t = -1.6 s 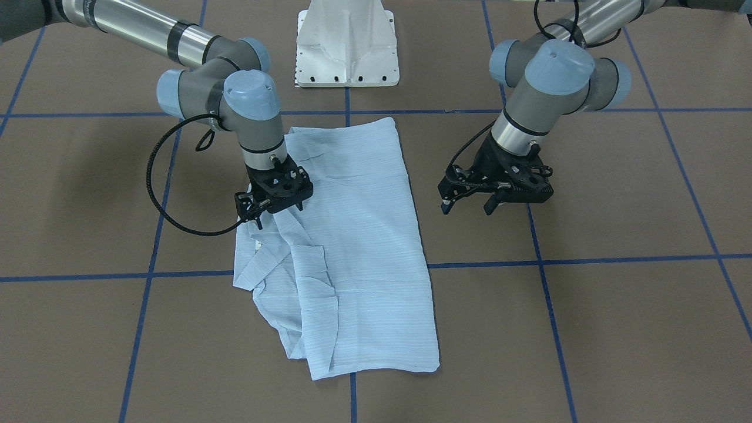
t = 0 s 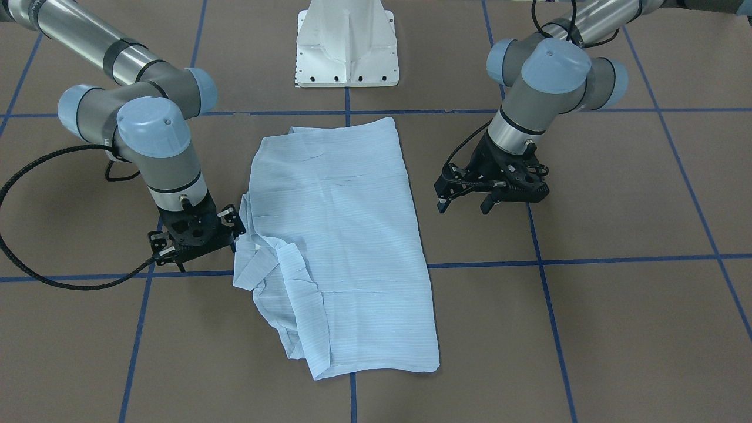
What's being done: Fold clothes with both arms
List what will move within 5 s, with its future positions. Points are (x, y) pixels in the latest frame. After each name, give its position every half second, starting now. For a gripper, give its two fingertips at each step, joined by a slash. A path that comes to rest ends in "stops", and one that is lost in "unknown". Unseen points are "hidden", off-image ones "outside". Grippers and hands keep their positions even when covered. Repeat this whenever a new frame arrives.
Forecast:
robot's left gripper: (481, 212)/(442, 211) (481, 212)/(442, 211) (482, 212)/(442, 211) (482, 212)/(443, 211) (482, 212)/(442, 210) (482, 213)/(442, 212) (471, 207)/(432, 206) (422, 160)/(386, 159) (401, 131)/(369, 131) (396, 119)/(368, 121) (396, 121)/(372, 123)
robot's right gripper: (231, 251)/(184, 269) (287, 252)/(243, 274) (315, 252)/(276, 272) (309, 250)/(271, 269) (286, 263)/(247, 281) (236, 287)/(191, 307) (232, 272)/(185, 294) (221, 215)/(176, 234) (225, 186)/(181, 199) (232, 178)/(189, 190) (233, 177)/(190, 189)

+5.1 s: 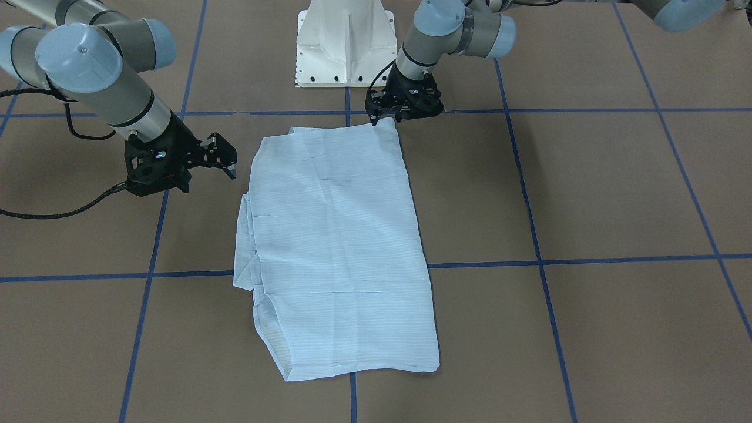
robot's left gripper: (395, 121)/(373, 124) (393, 123)/(375, 125) (391, 127)/(381, 128) (386, 128)/(386, 128) stops
robot's right gripper: (233, 176)/(190, 189) (233, 176)/(189, 189) (232, 176)/(189, 188) (254, 162)/(213, 169) (297, 141)/(260, 137) (301, 139)/(268, 127) (307, 145)/(274, 132) (303, 145)/(271, 131) (302, 144)/(271, 131) (298, 143)/(277, 134) (296, 142)/(280, 136)

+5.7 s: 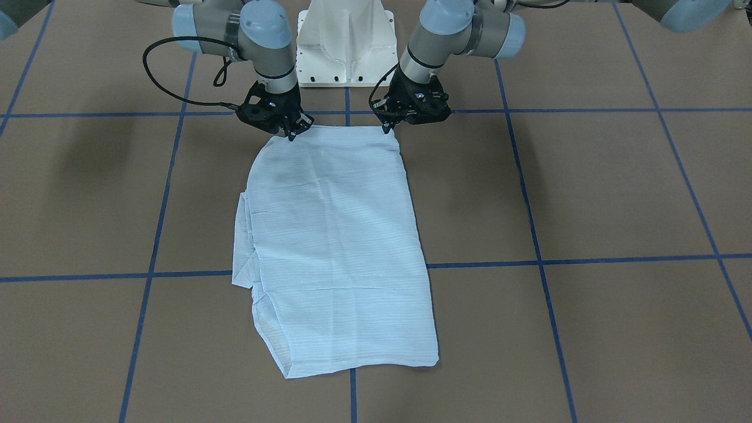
light blue striped shirt: (336, 251) (332, 227) (329, 203) (328, 164) (328, 156) (328, 173) (329, 191) (330, 197) (331, 201) stops
robot's left gripper: (386, 132)/(385, 132) (384, 125)/(384, 125) (385, 90)/(385, 90) (388, 37)/(388, 37) (391, 44)/(390, 44) (393, 117)/(393, 117) (400, 174)/(400, 174) (393, 212)/(393, 212) (405, 226)/(404, 226) (408, 227)/(401, 228) (438, 231)/(403, 235)
robot's right gripper: (292, 139)/(291, 139) (294, 130)/(293, 130) (291, 93)/(290, 93) (292, 41)/(292, 41) (283, 67)/(283, 66) (276, 118)/(275, 118) (283, 162)/(283, 162) (281, 191)/(281, 191) (289, 214)/(288, 214) (292, 225)/(282, 221) (299, 236)/(261, 222)

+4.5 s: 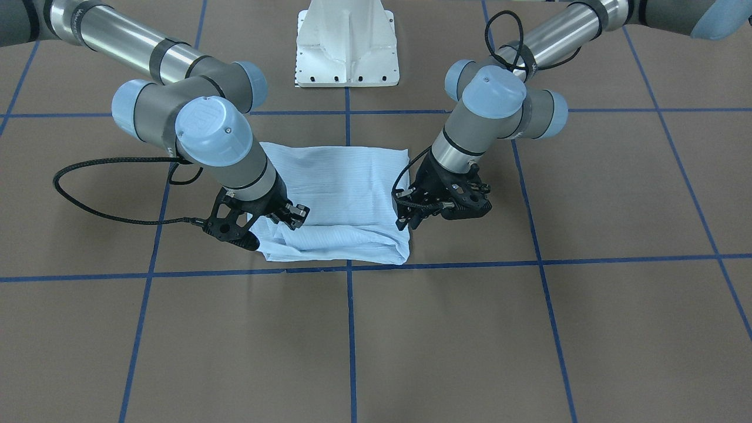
robot's left gripper: (410, 227)/(400, 228) (441, 231)/(405, 235) (519, 233)/(480, 232) (669, 237)/(618, 231) outside outside outside outside outside stops
robot's right gripper: (293, 226)/(280, 221) (299, 237)/(259, 223) (231, 254)/(185, 247) (63, 272)/(2, 275) outside outside outside outside outside outside outside

